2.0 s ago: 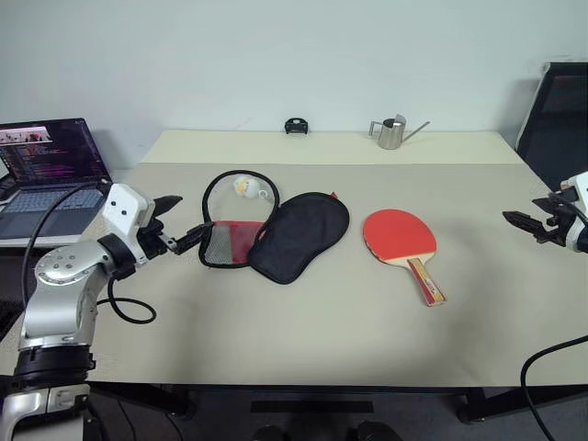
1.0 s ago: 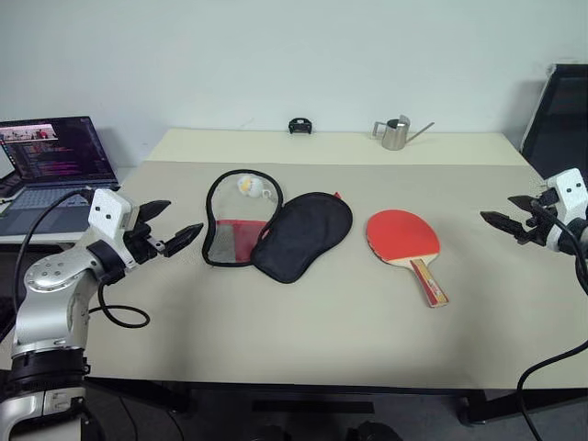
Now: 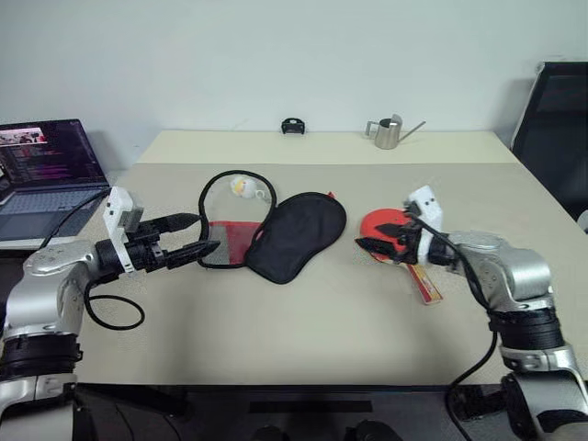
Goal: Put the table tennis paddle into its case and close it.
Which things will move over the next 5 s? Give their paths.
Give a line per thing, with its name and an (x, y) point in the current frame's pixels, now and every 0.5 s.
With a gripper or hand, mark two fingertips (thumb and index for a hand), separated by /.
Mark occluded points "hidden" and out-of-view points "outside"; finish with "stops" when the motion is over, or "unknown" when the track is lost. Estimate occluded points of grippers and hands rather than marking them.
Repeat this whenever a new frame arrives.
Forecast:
red and black paddle case: (269, 229) (266, 229) (263, 229) (263, 229) (262, 228) (277, 229) (288, 231) stops
left gripper: (200, 217)/(220, 243) (198, 220)/(215, 246) (196, 224)/(213, 250) (194, 227)/(212, 252) (196, 230)/(214, 256) (202, 232)/(220, 258) (220, 228)/(237, 256) (227, 225)/(243, 254) (235, 221)/(250, 250) (252, 215)/(264, 248) (265, 210)/(274, 246)
right gripper: (374, 227)/(355, 241) (336, 243)/(316, 255) (317, 241)/(298, 255) (298, 250)/(281, 261) (296, 255)/(293, 260) (319, 255)/(316, 259) (357, 242)/(355, 246) (377, 231)/(369, 240) (403, 222)/(389, 237) (421, 236)/(400, 255) (417, 248)/(399, 268)

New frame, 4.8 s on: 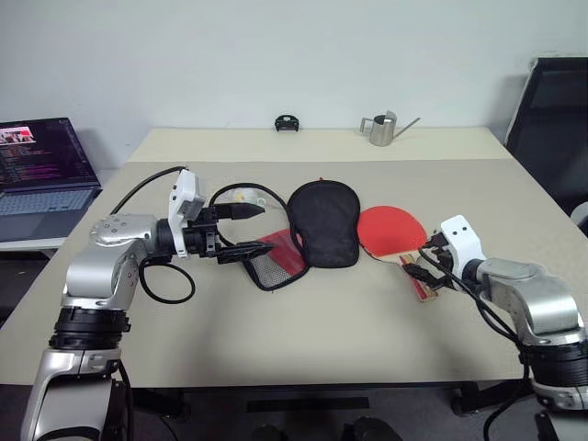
red table tennis paddle: (397, 243) (397, 243) (421, 237) (425, 225) (362, 202) (331, 209) (323, 212) (321, 214) (323, 215) stops
left gripper: (266, 209)/(275, 245) (264, 210)/(273, 246) (252, 212)/(264, 246) (243, 213)/(256, 246) (240, 214)/(254, 247) (237, 214)/(252, 246) (238, 213)/(254, 245) (238, 212)/(254, 244) (233, 207)/(251, 237) (219, 201)/(242, 227) (179, 204)/(211, 221)
right gripper: (422, 245)/(401, 266) (411, 251)/(396, 271) (430, 251)/(419, 264) (431, 245)/(424, 251) (369, 223)/(361, 228) (336, 227)/(327, 232) (329, 230)/(320, 235) (331, 229)/(312, 235) (339, 215)/(313, 224) (356, 202)/(329, 218) (364, 194)/(344, 222)

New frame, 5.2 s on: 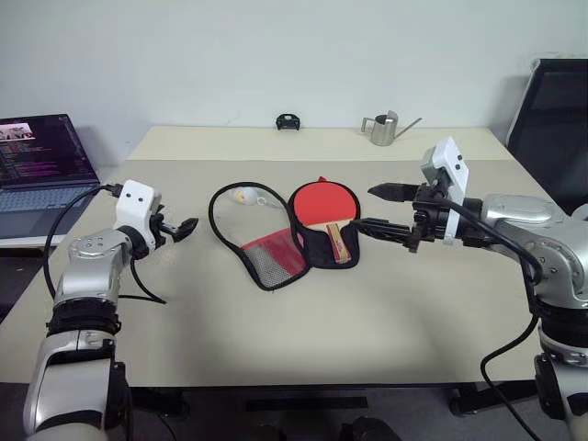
red table tennis paddle: (326, 214) (327, 214) (327, 214) (327, 214) (327, 214) (327, 214) (323, 215) (318, 216) (314, 217) (314, 217) (320, 220)
red and black paddle case: (287, 232) (287, 232) (305, 227) (327, 222) (327, 222) (327, 222) (323, 223) (318, 224) (314, 223) (314, 223) (320, 227)
white plush keychain: (246, 196) (247, 195) (247, 200) (247, 207) (247, 207) (247, 208) (243, 209) (238, 211) (234, 212) (234, 212) (239, 210)
left gripper: (164, 206)/(198, 219) (192, 218)/(222, 229) (252, 208)/(280, 221) (304, 190)/(328, 207) (269, 193)/(289, 212) (235, 198)/(252, 220) (233, 196)/(250, 220) (231, 195)/(248, 219) (230, 193)/(246, 218) (223, 202)/(238, 227) (219, 210)/(233, 236)
right gripper: (367, 190)/(350, 223) (372, 193)/(353, 226) (381, 191)/(361, 222) (390, 190)/(368, 218) (387, 201)/(363, 219) (379, 212)/(353, 222) (362, 217)/(344, 227) (345, 223)/(334, 231) (331, 228)/(327, 234) (330, 230)/(327, 234) (340, 233)/(337, 238)

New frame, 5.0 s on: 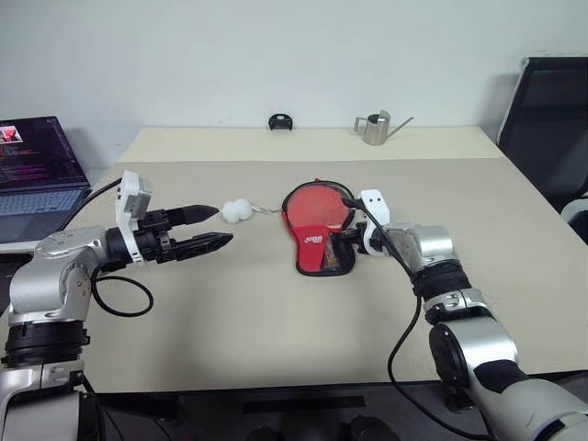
red table tennis paddle: (320, 220) (328, 230) (337, 245) (345, 264) (348, 282) stops
red and black paddle case: (320, 227) (328, 239) (336, 256) (345, 277) (348, 297) (351, 306) (352, 304) stops
white plush keychain: (239, 210) (247, 205) (261, 208) (274, 215) (281, 224) (286, 229) stops
left gripper: (219, 210)/(233, 236) (230, 221)/(243, 249) (250, 238)/(258, 271) (265, 269)/(264, 311) (272, 277)/(269, 320) (276, 280)/(272, 323) (277, 280)/(273, 323) (278, 280)/(274, 323) (280, 280)/(276, 322) (281, 276)/(284, 315) (277, 266)/(285, 300)
right gripper: (340, 233)/(337, 238) (351, 243)/(349, 247) (358, 264)/(356, 268) (367, 289)/(365, 293) (373, 308)/(371, 313) (375, 316)/(373, 321) (376, 313)/(374, 319) (379, 306)/(378, 311) (373, 293)/(373, 300) (376, 255)/(349, 275) (348, 247)/(323, 267)

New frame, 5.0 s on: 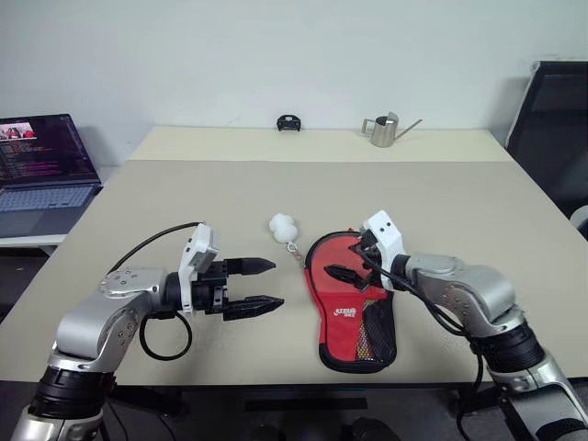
white plush keychain: (284, 229) (286, 230) (287, 231) (286, 232) (286, 232) (287, 232) (291, 234) (288, 239) (285, 244) (303, 226) (315, 224)
left gripper: (277, 266)/(285, 300) (273, 244)/(287, 274) (273, 228)/(291, 254) (272, 220)/(294, 239) (271, 212)/(297, 224) (279, 223)/(305, 233) (286, 229)/(304, 238) (280, 234)/(297, 243) (277, 241)/(294, 247) (295, 223)/(311, 231) (306, 220)/(322, 227)
right gripper: (348, 247)/(323, 267) (351, 254)/(327, 274) (353, 257)/(329, 277) (352, 258)/(328, 277) (351, 258)/(327, 277) (350, 257)/(326, 276) (351, 256)/(328, 274) (354, 255)/(330, 273) (358, 254)/(335, 270) (356, 255)/(332, 270) (354, 257)/(329, 272)

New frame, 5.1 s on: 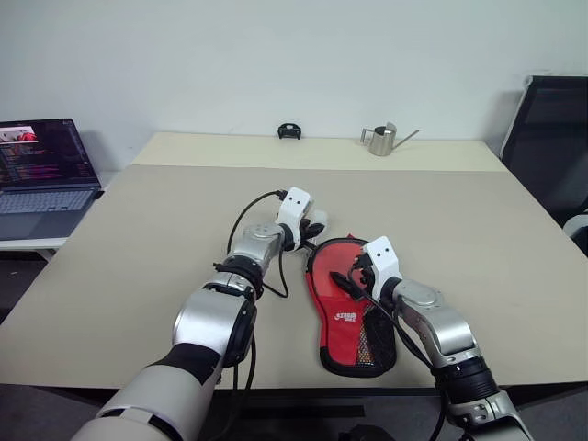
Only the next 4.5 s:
white plush keychain: (317, 223) (321, 214) (328, 217) hidden hidden hidden hidden hidden (333, 231) (340, 231)
white VR controller: hidden hidden hidden (13, 199) (22, 211) (31, 223) (31, 233) hidden hidden hidden
left gripper: (308, 220)/(324, 226) (313, 210)/(328, 216) (325, 212)/(341, 219) (338, 216)/(352, 225) (344, 218)/(358, 227) (350, 219)/(363, 229) (347, 220)/(360, 231) (324, 201)/(343, 216) (302, 182)/(325, 202) (291, 215)/(309, 239)
right gripper: (354, 257)/(329, 272) (351, 263)/(327, 278) (350, 270)/(325, 285) (351, 277)/(325, 291) (350, 280)/(324, 293) (349, 284)/(322, 295) (347, 285)/(321, 296) (342, 281)/(316, 294) (336, 277)/(311, 291) (352, 273)/(325, 290)
human hand on the left: outside outside outside (7, 172)/(28, 191) (22, 183)/(46, 203) (37, 194)/(65, 215) (43, 202)/(72, 227) outside outside outside

